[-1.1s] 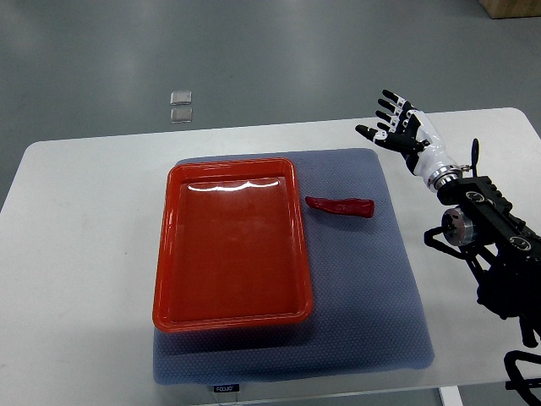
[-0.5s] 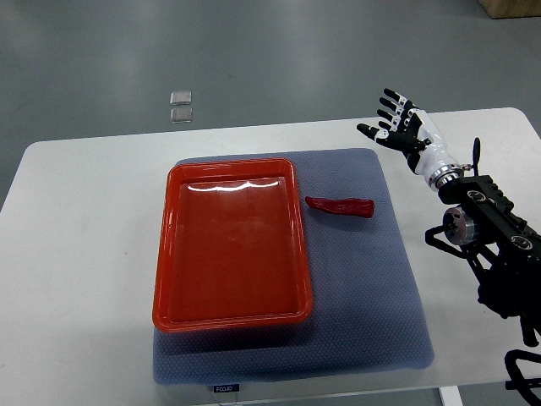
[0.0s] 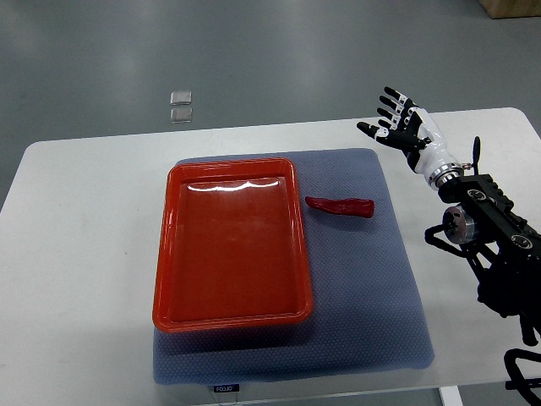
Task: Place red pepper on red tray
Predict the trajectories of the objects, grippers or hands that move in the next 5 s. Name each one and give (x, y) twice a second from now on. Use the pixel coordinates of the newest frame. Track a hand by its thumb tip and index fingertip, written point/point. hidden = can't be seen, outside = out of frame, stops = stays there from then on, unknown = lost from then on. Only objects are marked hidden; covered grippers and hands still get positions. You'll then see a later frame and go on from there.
red pepper: (341, 206) (341, 206) (341, 206) (341, 206) (341, 206) (341, 206) (341, 195) (316, 171) (238, 207) (218, 234) (229, 238)
white and black robot hand: (358, 125)/(386, 89) (358, 121)/(386, 85) (345, 147)/(357, 94) (341, 199)/(314, 146) (350, 218)/(314, 170) (354, 219)/(324, 186) (353, 205)/(334, 187) (329, 181)/(309, 163) (256, 215)/(234, 198) (233, 241)/(205, 218) (257, 207)/(230, 158)

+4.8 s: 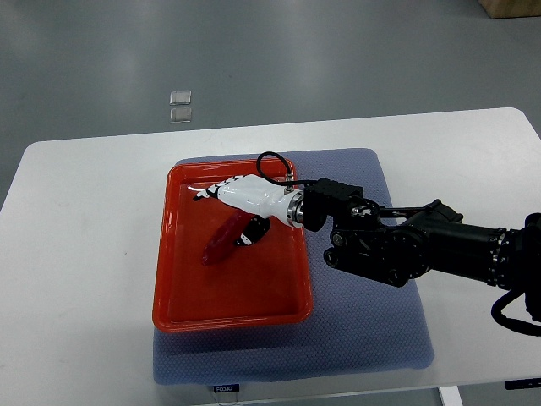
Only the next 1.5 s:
white and black robot hand: (238, 243)/(194, 198) (289, 149)/(290, 94) (333, 143)/(355, 107) (356, 117)/(383, 89)

